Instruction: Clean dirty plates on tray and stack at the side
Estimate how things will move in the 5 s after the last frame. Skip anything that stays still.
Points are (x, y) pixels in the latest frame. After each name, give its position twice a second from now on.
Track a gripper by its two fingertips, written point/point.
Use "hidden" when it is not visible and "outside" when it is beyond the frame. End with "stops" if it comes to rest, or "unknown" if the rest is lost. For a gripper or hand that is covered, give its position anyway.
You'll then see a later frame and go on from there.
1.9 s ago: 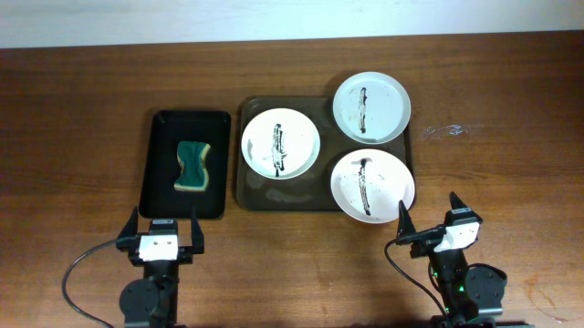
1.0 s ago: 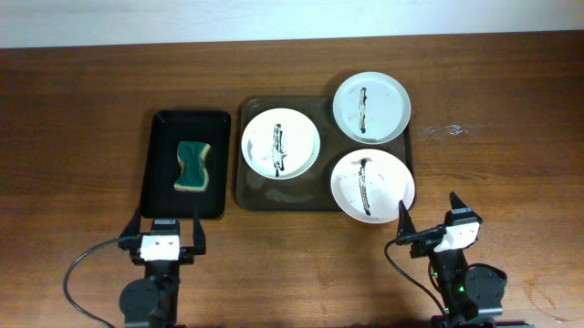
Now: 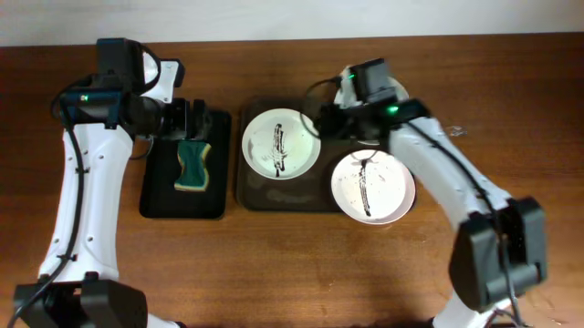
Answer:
green and yellow sponge: (192, 166) (192, 166) (192, 166) (193, 167) (243, 137) (280, 145) (277, 132) (283, 127) (283, 116) (273, 127) (264, 110)
white plate: (280, 143) (279, 143) (279, 143) (279, 143) (279, 148) (283, 148) (286, 135) (288, 136) (282, 147) (276, 154) (274, 156)
robot's left gripper: (162, 122)/(208, 122) (152, 142)/(194, 132) (157, 149)/(199, 144) (184, 171)/(201, 170) (203, 116)/(203, 116) (283, 163)/(283, 163) (273, 126)/(273, 126) (278, 121)/(278, 121) (286, 118)/(286, 118) (292, 122)/(292, 122) (267, 141)/(267, 141)
robot's right gripper: (316, 122)/(335, 124) (314, 143)/(315, 144) (315, 143)/(315, 143) (315, 143)/(315, 143) (316, 149)/(316, 149) (317, 149)/(317, 149) (321, 145)/(321, 145) (321, 147)/(321, 147) (317, 151)/(317, 151) (316, 152)/(317, 152) (309, 154)/(309, 154)

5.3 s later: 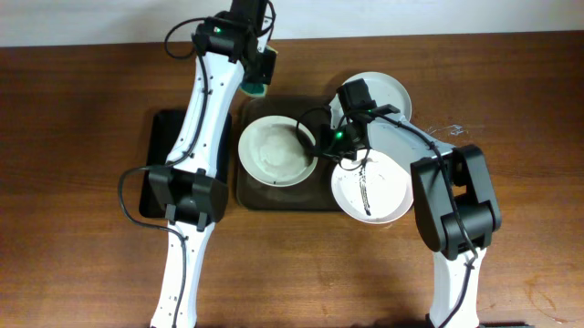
green and yellow sponge: (258, 75) (217, 79) (176, 84) (187, 82) (193, 82) (193, 82) (193, 82) (212, 82) (245, 104) (275, 135) (287, 149)
white plate: (277, 151) (289, 135) (300, 118) (337, 127) (454, 154) stops
pale pink plate: (372, 186) (372, 186) (372, 186) (372, 186) (372, 186) (368, 184) (308, 169) (292, 165) (293, 161) (293, 156) (295, 152)
robot's left gripper: (257, 74)/(257, 74) (176, 81)/(176, 81) (176, 81)/(176, 81) (186, 81)/(186, 81) (194, 81)/(194, 81) (195, 81)/(195, 81) (195, 81)/(195, 81) (210, 80)/(210, 80) (244, 107)/(244, 107) (281, 145)/(281, 145) (286, 174)/(286, 174)
robot's right gripper: (314, 153)/(314, 153) (339, 144)/(339, 143) (322, 118)/(322, 118) (384, 124)/(384, 124) (481, 158)/(500, 171) (403, 191)/(414, 195) (344, 174)/(344, 174) (331, 161)/(341, 163) (331, 159)/(331, 159) stops

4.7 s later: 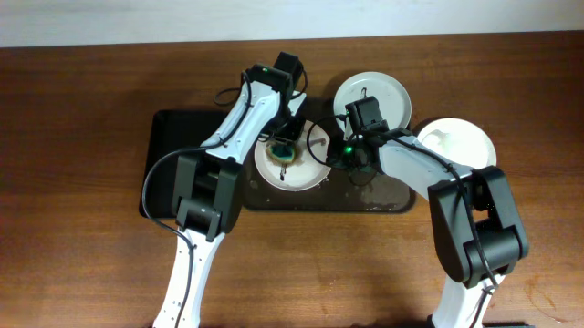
green and yellow sponge: (285, 145) (289, 152) (293, 159) (301, 129) (303, 126) (287, 144) (282, 158) (283, 149) (223, 85) (209, 71) (209, 71)
pale pink plate: (293, 155) (296, 151) (298, 147) (300, 140) (298, 146) (289, 156) (287, 161) (287, 157) (295, 161) (318, 147) (333, 156)
robot's left gripper: (288, 144)/(288, 144) (291, 180)/(291, 180) (296, 156)/(296, 156) (313, 132)/(313, 132) (293, 113)/(293, 113) (293, 147)/(293, 147) (262, 147)/(262, 147) (296, 147)/(296, 147) (213, 68)/(213, 68) (208, 68)/(208, 68) (208, 68)/(208, 68)
robot's right gripper: (331, 158)/(331, 158) (329, 160)/(330, 160) (334, 155)/(334, 155) (334, 154)/(334, 154) (333, 153)/(333, 153) (328, 155)/(328, 155) (326, 156)/(326, 156) (325, 157)/(326, 157) (333, 160)/(333, 160) (351, 142)/(351, 142) (339, 141)/(339, 141)

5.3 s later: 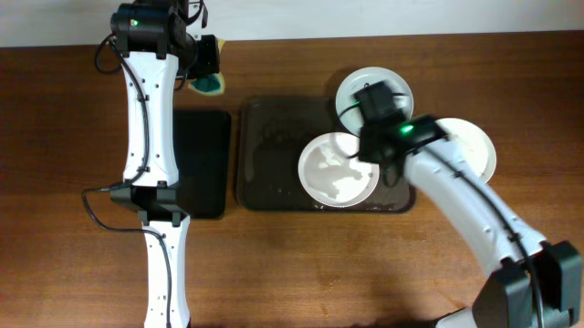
pale pink plate: (339, 169) (337, 169) (336, 166) (341, 144) (347, 121) (351, 126) (399, 140) (456, 153) stops
pale blue plate: (374, 103) (374, 103) (374, 103) (374, 103) (374, 103) (374, 103) (374, 103) (374, 103) (368, 108) (342, 137) (313, 169)
robot's right gripper: (375, 147)/(391, 148) (370, 178)/(377, 180) (369, 177)/(370, 178) (366, 148)/(366, 148) (375, 129)/(375, 129) (348, 151)/(348, 151) (480, 150)/(480, 150) (473, 155)/(493, 171) (387, 128)/(405, 136) (347, 183)/(354, 185) (334, 152)/(353, 144)

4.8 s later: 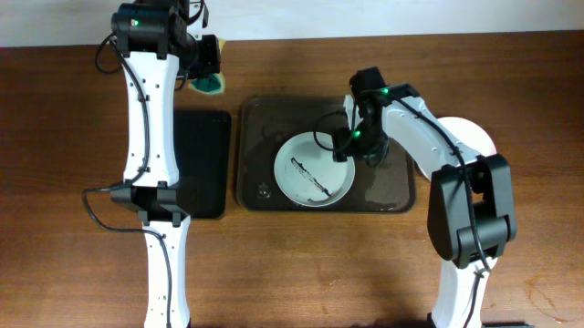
green and yellow sponge: (209, 71) (209, 71) (270, 106) (279, 149) (302, 174) (282, 141) (297, 164) (282, 162) (293, 155) (291, 143) (291, 141)
pale blue plate: (315, 169) (311, 170) (298, 150) (295, 162) (296, 164) (295, 149) (293, 158) (291, 162) (290, 155) stops
robot's left gripper: (209, 68)/(209, 68) (209, 70)/(209, 70) (271, 103)/(271, 103) (283, 150)/(283, 150) (312, 182)/(312, 182) (274, 131)/(274, 131) (303, 151)/(303, 151) (272, 152)/(272, 152) (296, 142)/(296, 142) (288, 141)/(288, 141) (285, 145)/(285, 145)
robot's right gripper: (335, 158)/(359, 155) (340, 155)/(341, 155) (334, 160)/(334, 160) (330, 164)/(330, 164) stops

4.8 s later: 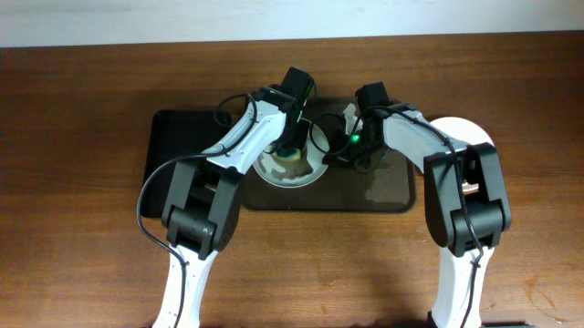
green and yellow sponge: (290, 144) (292, 138) (294, 131) (289, 129) (285, 139) (262, 114) (259, 108) (260, 110) (259, 113) (256, 117) (209, 134)
pale blue plate: (290, 152) (291, 149) (292, 146) (292, 143) (286, 154) (310, 157) (364, 139) (374, 141) (383, 148) (435, 151) (456, 153)
robot's left gripper: (285, 145)/(285, 145) (284, 148)/(284, 148) (286, 143)/(286, 143) (286, 142)/(286, 142) (279, 146)/(279, 146) (253, 116)/(253, 116) (256, 108)/(256, 108) (256, 110)/(256, 110) (256, 111)/(256, 111) (256, 112)/(256, 112) (188, 122)/(188, 122)
robot's right gripper: (326, 163)/(326, 163) (326, 163)/(326, 163) (326, 161)/(326, 161) (326, 160)/(326, 160) (324, 161)/(324, 161) (339, 165)/(339, 165) (415, 138)/(415, 138) (409, 117)/(409, 117) (412, 146)/(412, 146) (505, 166)/(505, 166) (439, 142)/(471, 156)

